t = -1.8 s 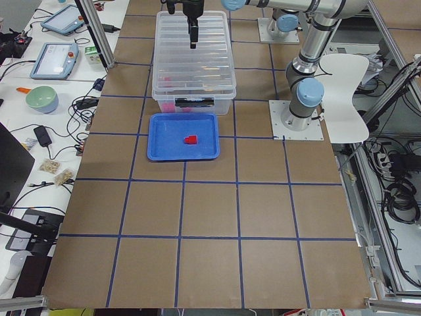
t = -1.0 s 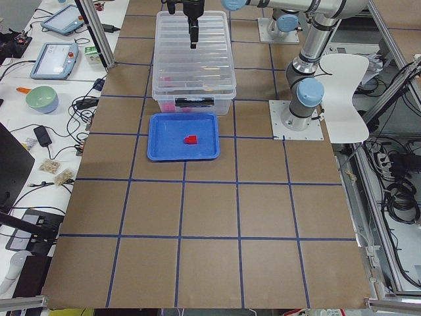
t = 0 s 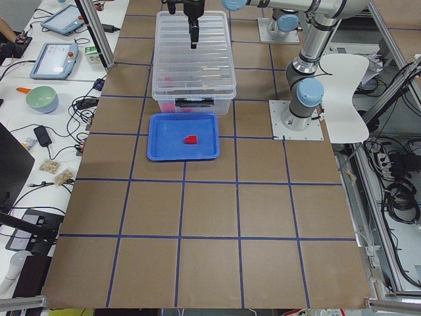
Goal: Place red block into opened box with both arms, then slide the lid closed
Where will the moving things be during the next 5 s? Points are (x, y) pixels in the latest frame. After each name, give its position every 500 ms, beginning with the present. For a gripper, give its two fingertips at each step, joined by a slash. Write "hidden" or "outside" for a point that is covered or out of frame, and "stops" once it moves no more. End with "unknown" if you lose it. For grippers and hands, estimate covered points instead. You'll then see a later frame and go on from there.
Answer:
red block: (191, 140) (191, 140) (191, 140) (191, 140) (191, 140) (191, 140) (191, 140) (191, 140) (190, 140) (189, 141) (187, 127)
clear ribbed plastic lid: (193, 53) (193, 53) (193, 52) (193, 49) (193, 47) (193, 43) (193, 40) (193, 37) (193, 33) (193, 29) (193, 28)
robot's left gripper: (194, 49)/(192, 35) (194, 49)/(192, 35) (194, 49)/(192, 35) (194, 49)/(192, 35) (190, 64)/(189, 50) (183, 98)/(184, 83) (188, 135)/(190, 119) (195, 147)/(195, 131) (196, 148)/(195, 133) (196, 145)/(195, 139) (193, 138)/(193, 132)
robot's right gripper: outside (194, 5)/outside (188, 15)/(188, 7) (186, 18)/(186, 10) (185, 16)/(185, 8) (185, 12)/(186, 4) (185, 9)/(186, 1) (185, 7)/outside (186, 2)/outside outside outside

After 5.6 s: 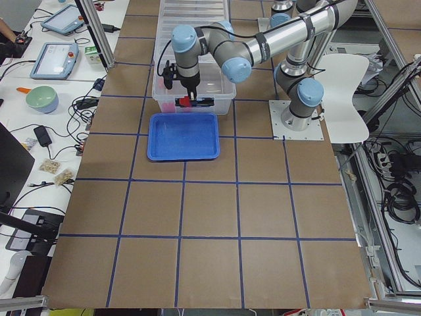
red block: (185, 101) (190, 89) (194, 79) (197, 87) (199, 94) hidden hidden hidden hidden hidden hidden
robot's left gripper: (194, 105)/(194, 99) (197, 77)/(197, 72) (201, 85)/(201, 80) (203, 91)/(203, 86) (203, 93)/(202, 87) (201, 92)/(201, 85) (194, 79)/(194, 66) (194, 53)/(194, 40) (195, 48)/(196, 35) (196, 51)/(195, 37) (198, 51)/(197, 37)

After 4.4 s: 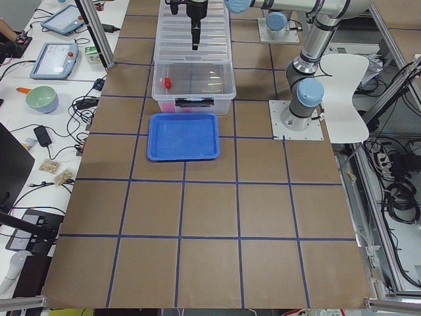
clear ribbed plastic lid: (193, 28) (193, 28) (193, 29) (193, 30) (193, 35) (193, 41) (193, 47) (193, 52) stops
robot's right gripper: outside outside outside (204, 0)/outside (203, 5)/outside (202, 9)/(203, 1) (202, 13)/(203, 4) (202, 15)/(204, 6) (202, 16)/(204, 7) (202, 15)/(203, 6) (199, 5)/outside

